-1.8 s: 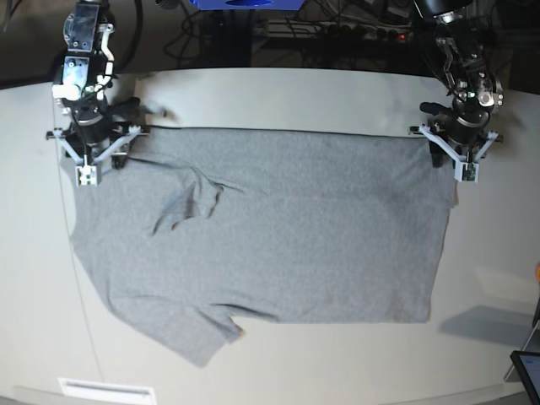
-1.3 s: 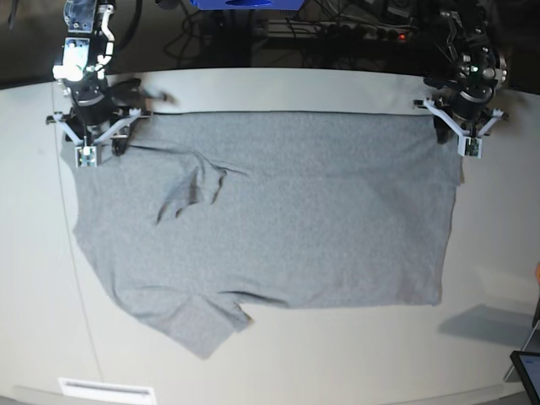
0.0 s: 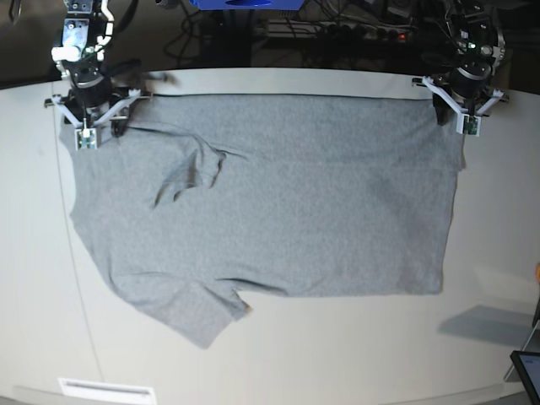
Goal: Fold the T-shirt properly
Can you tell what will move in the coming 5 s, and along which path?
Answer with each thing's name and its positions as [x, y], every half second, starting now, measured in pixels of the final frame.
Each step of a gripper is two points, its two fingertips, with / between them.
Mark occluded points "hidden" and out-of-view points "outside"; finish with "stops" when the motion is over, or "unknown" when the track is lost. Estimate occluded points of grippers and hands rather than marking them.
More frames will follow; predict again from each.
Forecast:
robot's left gripper: [451, 117]/[434, 114] [463, 118]/[446, 115] [472, 148]/[454, 145] [509, 188]/[492, 189] [507, 204]/[491, 205] [507, 192]/[491, 193] [506, 191]/[490, 193] [510, 191]/[494, 192] [510, 191]/[494, 192] [510, 191]/[494, 192] [507, 204]/[491, 206]
robot's right gripper: [114, 132]/[95, 132] [114, 134]/[94, 134] [79, 159]/[59, 157] [71, 229]/[46, 233] [73, 258]/[51, 258] [86, 281]/[64, 274] [109, 291]/[86, 286] [120, 284]/[98, 278] [122, 281]/[101, 275] [132, 277]/[125, 275] [129, 275]/[128, 275]

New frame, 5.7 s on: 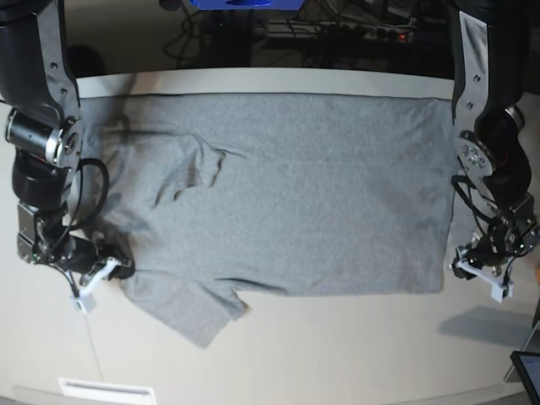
grey T-shirt: [259, 199] [258, 199] [258, 199] [258, 199] [258, 199] [257, 196] [257, 194] [257, 191] [256, 186] [256, 182] [256, 174]
robot's left gripper: [468, 265]/[455, 269] [457, 262]/[444, 268] [446, 262]/[433, 268] [431, 268]/[425, 271] [433, 267]/[432, 267] [438, 255]/[437, 255] [448, 256]/[447, 256] [455, 262]/[454, 262] [458, 256]/[457, 256] [463, 243]/[462, 243] [467, 224]/[466, 223]
robot's right gripper: [129, 271]/[127, 271] [122, 269]/[121, 269] [122, 269]/[121, 268] [122, 269]/[121, 268] [122, 269]/[121, 269] [118, 271]/[117, 271] [117, 270]/[115, 270] [111, 271]/[109, 271] [104, 270]/[102, 270] [103, 264]/[101, 264] [102, 240]/[100, 241]

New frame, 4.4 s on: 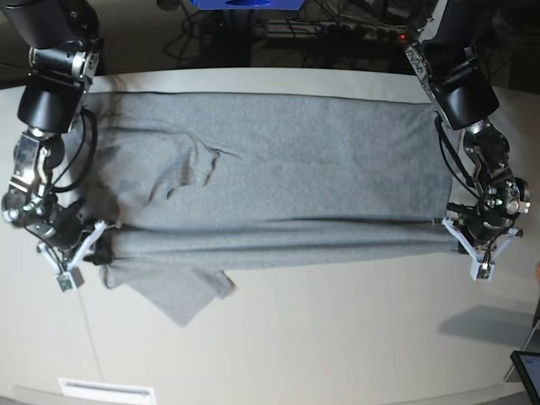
grey T-shirt: [256, 183] [256, 175] [255, 169] stops
robot's left gripper: [461, 244]/[461, 244] [466, 227]/[466, 227] [464, 203]/[463, 203] [456, 191]/[455, 191] [487, 206]/[469, 200] outside/[529, 196] outside/[538, 174] stops
robot's right gripper: [105, 260]/[103, 261] [102, 247]/[100, 247] [107, 222]/[106, 222] [108, 219]/[103, 220] [88, 238]/[69, 242] [120, 284]/[100, 291] [177, 289]/[155, 299] [196, 300]/[169, 308] [208, 286]/[181, 293] [210, 281]/[196, 286] [201, 284]/[201, 284]

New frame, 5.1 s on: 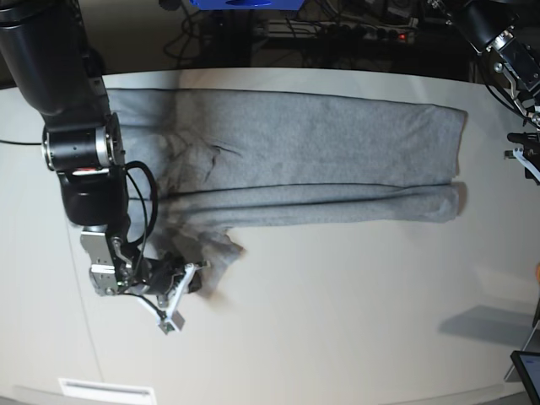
robot's left gripper: outside/[537, 175] outside/[531, 172] outside/[531, 172] outside/[531, 173] outside/[531, 172] outside/[531, 174] outside/[527, 176] [526, 184]/[509, 182] [526, 186]/[509, 184] [515, 191]/[497, 188] [516, 190]/[498, 187]
robot's right gripper: [198, 286]/[197, 286] [207, 298]/[189, 304] [212, 287]/[178, 298] [206, 284]/[190, 290] [199, 284]/[198, 284] [193, 283]/[193, 284] [180, 281]/[180, 281] [136, 257]/[135, 258] [138, 227]/[137, 228] [141, 199]/[140, 199] [139, 186]/[138, 186]

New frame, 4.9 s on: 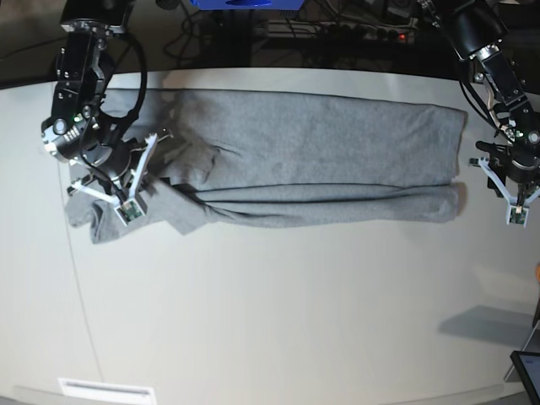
grey T-shirt: [259, 159] [260, 155] [260, 154] [256, 153] [251, 151] [245, 150] [239, 149] stops
robot's left gripper: [516, 190]/[498, 187] [512, 184]/[495, 181] [512, 184]/[495, 181] [515, 190]/[498, 187] [514, 189]/[496, 186] [512, 187]/[495, 184] [513, 187]/[496, 184] [502, 191]/[485, 187] [502, 191]/[484, 188] [502, 192]/[485, 189] [485, 249]/[467, 248]
robot's right gripper: [141, 186]/[140, 186] [123, 174]/[122, 174] [115, 173]/[115, 174] [97, 166]/[96, 167] [74, 163]/[73, 163] [74, 151]/[73, 151] [66, 141]/[65, 141] [70, 135]/[70, 135] [81, 126]/[81, 126] [72, 111]/[51, 109] [51, 120]/[23, 116]

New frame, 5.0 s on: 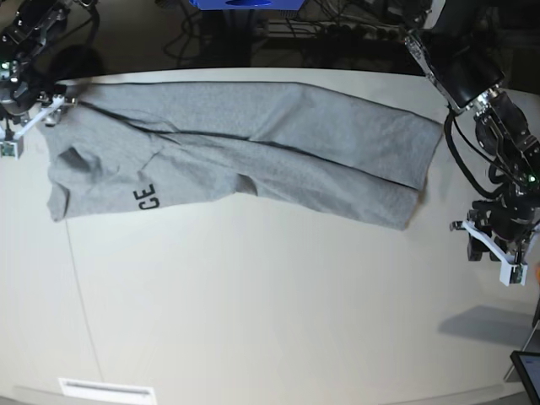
robot's left gripper: [485, 249]/[467, 248] [443, 242]/[426, 243] [403, 236]/[403, 236] [390, 214]/[390, 214] [399, 201]/[398, 201] [402, 166]/[402, 166] [386, 219]/[386, 219] [351, 221]/[351, 221] [372, 193]/[372, 193] [398, 196]/[398, 196] [439, 183]/[425, 183]
robot's right gripper: [51, 120]/[23, 116] [29, 121]/[3, 113] [31, 117]/[5, 110] [31, 113]/[5, 106] [33, 112]/[7, 105] [33, 112]/[8, 104] [34, 113]/[8, 106] [34, 113]/[8, 106] [34, 114]/[8, 106] [33, 116]/[8, 109] [48, 121]/[21, 115]

